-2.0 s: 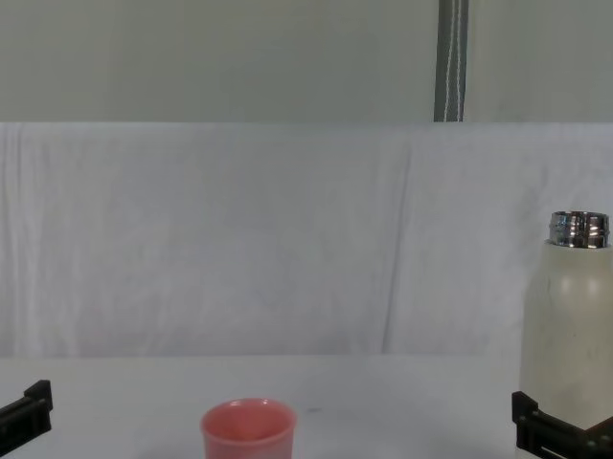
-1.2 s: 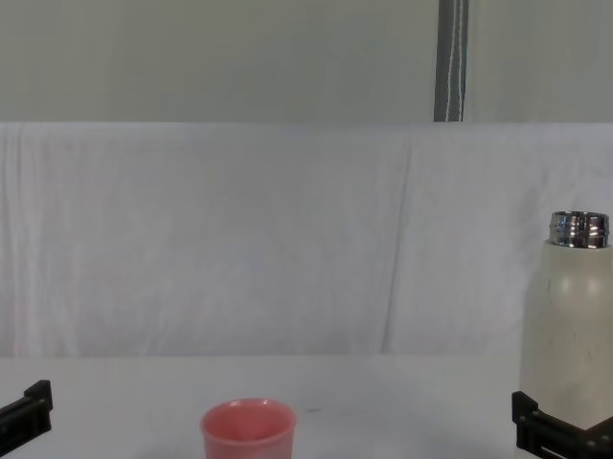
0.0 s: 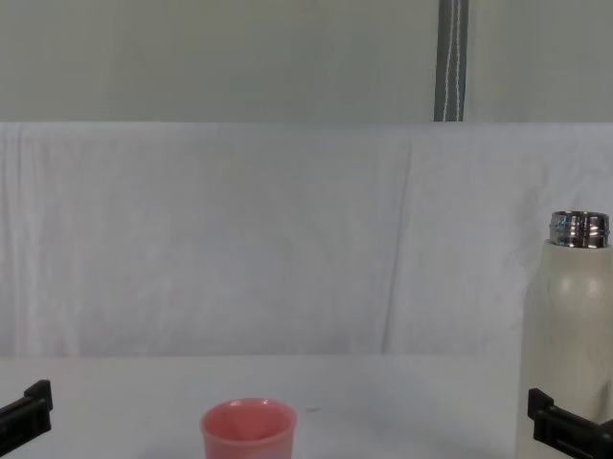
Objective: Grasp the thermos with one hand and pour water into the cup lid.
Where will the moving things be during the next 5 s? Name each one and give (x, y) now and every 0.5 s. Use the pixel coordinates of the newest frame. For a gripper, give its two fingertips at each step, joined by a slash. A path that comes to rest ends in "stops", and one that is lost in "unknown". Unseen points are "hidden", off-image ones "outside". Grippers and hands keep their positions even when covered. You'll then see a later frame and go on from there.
cream thermos bottle: (569, 367) (569, 367) (568, 367) (567, 367) (569, 367) (571, 367) (572, 366) (568, 349) (557, 312) (536, 289) (515, 266)
robot's right gripper: (531, 389)/outside (540, 381)/outside (532, 368)/outside (524, 359)/(607, 354) (519, 353)/(600, 348) (520, 353)/(600, 348) (522, 353)/(598, 347) (516, 337)/(592, 325) (504, 309)/(579, 283) (489, 298)/(559, 254) (469, 276)/(532, 226)

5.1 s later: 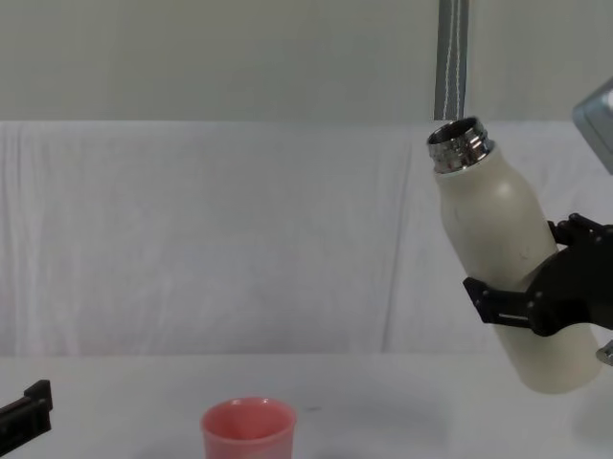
cream thermos bottle: (511, 261) (485, 286) (459, 310) (434, 335) (421, 343) (408, 348) (396, 355) (393, 361) (396, 358) (398, 352) (398, 345)
robot's right gripper: (465, 278)/(528, 227) (445, 299)/(499, 239) (421, 339)/(464, 267) (401, 368)/(432, 288) (393, 377)/(417, 294) (387, 382)/(406, 297) (376, 392)/(390, 305) (374, 401)/(385, 313) (379, 398)/(386, 312) (383, 391)/(388, 305) (384, 381)/(387, 296)

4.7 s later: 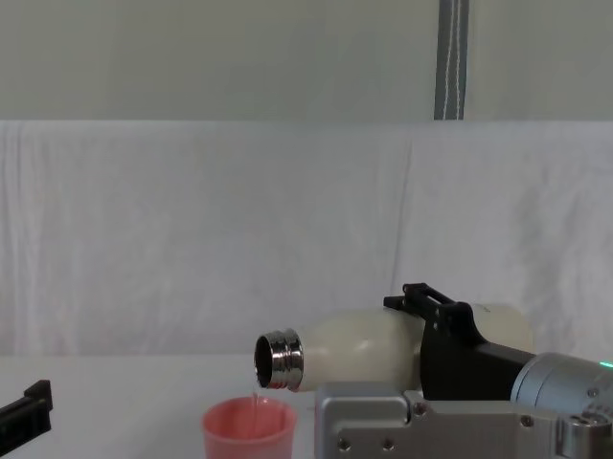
cream thermos bottle: (398, 349) (398, 342) (398, 335) (397, 329) (398, 323) (399, 320) (399, 319) (398, 318) (400, 326) (403, 331) (430, 312)
robot's right gripper: (383, 387)/(387, 301) (386, 379)/(388, 295) (384, 372)/(388, 287) (382, 365)/(385, 280) (384, 361)/(386, 276) (384, 358)/(386, 273) (385, 357)/(387, 272) (384, 358)/(386, 273) (377, 371)/(384, 285) (380, 368)/(397, 283) (399, 339)/(435, 260)

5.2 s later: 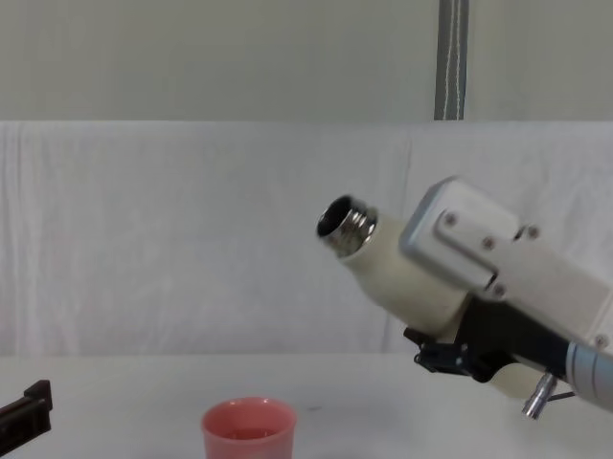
cream thermos bottle: (441, 304) (479, 279) (520, 271) (556, 285) (580, 302) (594, 321) (608, 340) (593, 350) (582, 353) (575, 352) (566, 355)
robot's right gripper: (407, 326)/(453, 253) (433, 294)/(500, 245) (467, 275)/(543, 243) (506, 281)/(586, 259) (540, 298)/outside (560, 320)/outside (559, 331)/outside (541, 337)/outside (532, 340)/(610, 334) (523, 337)/(601, 331) (516, 340)/(593, 334)

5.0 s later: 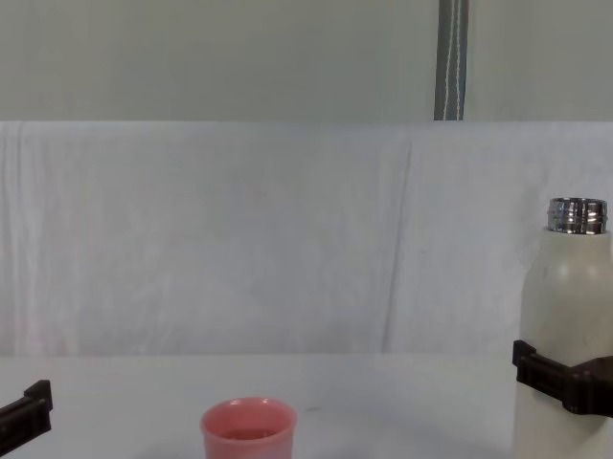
robot's right gripper: (516, 340)/(593, 334) (514, 344)/(591, 339) (514, 344)/(591, 339) (515, 347)/(592, 341) (515, 347)/(592, 341) (513, 345)/(593, 339) (511, 344)/(592, 337) (517, 344)/(599, 337) (527, 344)/(610, 336) (541, 344)/outside (544, 348)/outside

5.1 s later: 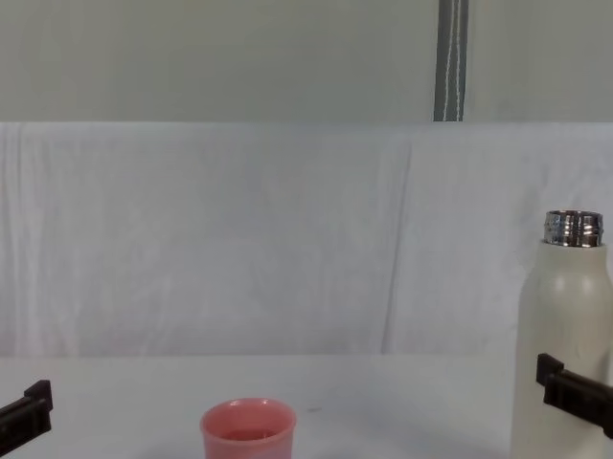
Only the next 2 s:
robot's right gripper: (540, 354)/outside (510, 394)/(602, 383) (489, 422)/(582, 407) stops

